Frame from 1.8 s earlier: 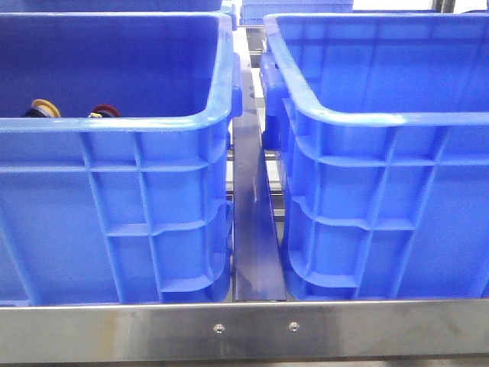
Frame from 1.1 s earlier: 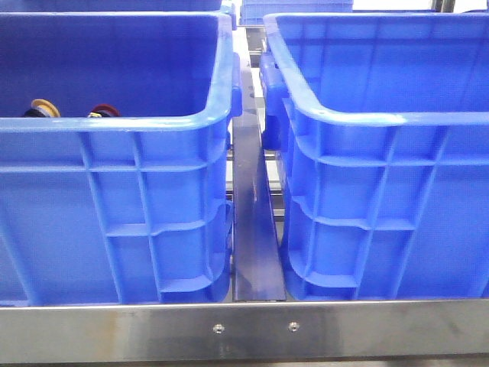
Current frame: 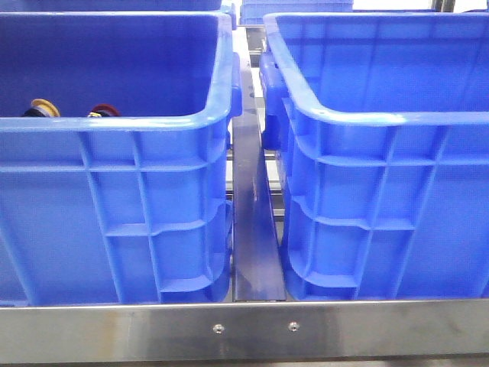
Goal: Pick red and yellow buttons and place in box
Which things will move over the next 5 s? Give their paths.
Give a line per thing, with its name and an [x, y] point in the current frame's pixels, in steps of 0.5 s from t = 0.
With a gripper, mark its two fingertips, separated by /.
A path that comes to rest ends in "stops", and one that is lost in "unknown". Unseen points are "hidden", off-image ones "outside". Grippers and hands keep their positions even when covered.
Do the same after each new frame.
yellow push button: [35, 120] [35, 120] [35, 120] [35, 120] [35, 120] [60, 93] [91, 59] [148, 34] [191, 37] [205, 38] [218, 39]
robot's left gripper: outside outside outside/[3, 110] outside/[30, 141] outside/[34, 154] [6, 150]/[24, 151] [19, 99]/[35, 97] [135, 63]/[148, 61] [200, 71]/[215, 69] stops

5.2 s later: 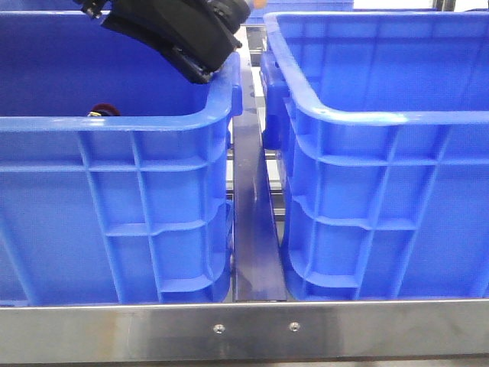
yellow push button: [221, 39] [221, 39] [221, 39] [220, 37] [247, 40] [316, 46] [385, 52] [402, 85] [400, 99] [399, 113] [399, 113]
robot's left gripper: [201, 72]/[216, 70] [201, 72]/[216, 70] [201, 72]/[216, 70] [200, 72]/[216, 70] [195, 64]/[227, 55] [194, 66]/[226, 57] stops
robot's right gripper: outside outside outside/[272, 24] outside/[265, 14] outside outside [410, 11]/[438, 19] [410, 71]/[438, 75] [408, 90]/[434, 96] [401, 93]/[434, 101] [408, 57]/[442, 67]

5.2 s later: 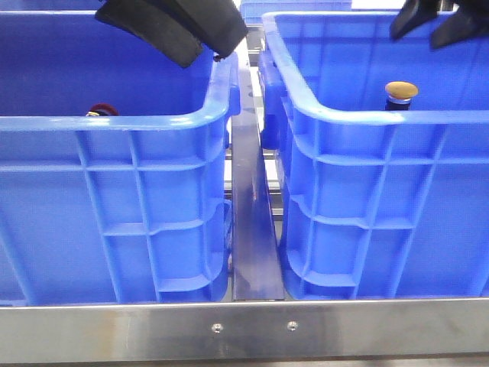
red push button: [100, 120] [100, 120] [100, 120] [100, 120] [100, 120] [100, 120] [101, 120] [114, 107] [178, 41] [234, 2] [261, 2]
robot's left gripper: [192, 68]/[223, 60] [173, 62]/[207, 52] [63, 85]/[114, 83] [3, 75]/[60, 72] [33, 92]/[86, 88] [58, 137]/[107, 136] [72, 139]/[99, 138] [69, 119]/[92, 119] [104, 18]/[128, 13] outside outside
robot's right gripper: [419, 26]/[453, 37] outside outside outside outside outside outside outside outside outside outside

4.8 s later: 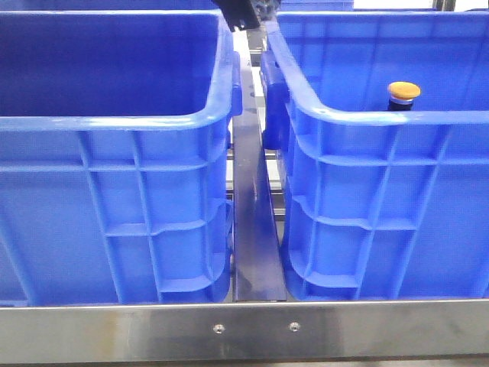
red push button: [261, 2] [261, 2] [261, 2] [262, 1] [262, 1] [309, 0] [432, 31] [467, 74] [485, 101] [480, 106] [476, 110]
robot's left gripper: outside outside [227, 2]/outside [228, 1]/outside [226, 2]/outside [214, 8]/outside [211, 12]/outside stops

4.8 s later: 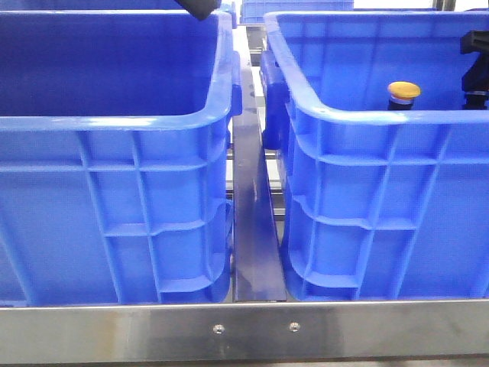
robot's left gripper: [210, 13]/outside [210, 13]/outside [210, 13]/outside [200, 5]/outside [118, 18]/[119, 18] outside outside outside outside outside outside
robot's right gripper: outside [486, 90]/outside [484, 83]/outside outside outside outside outside outside outside stops

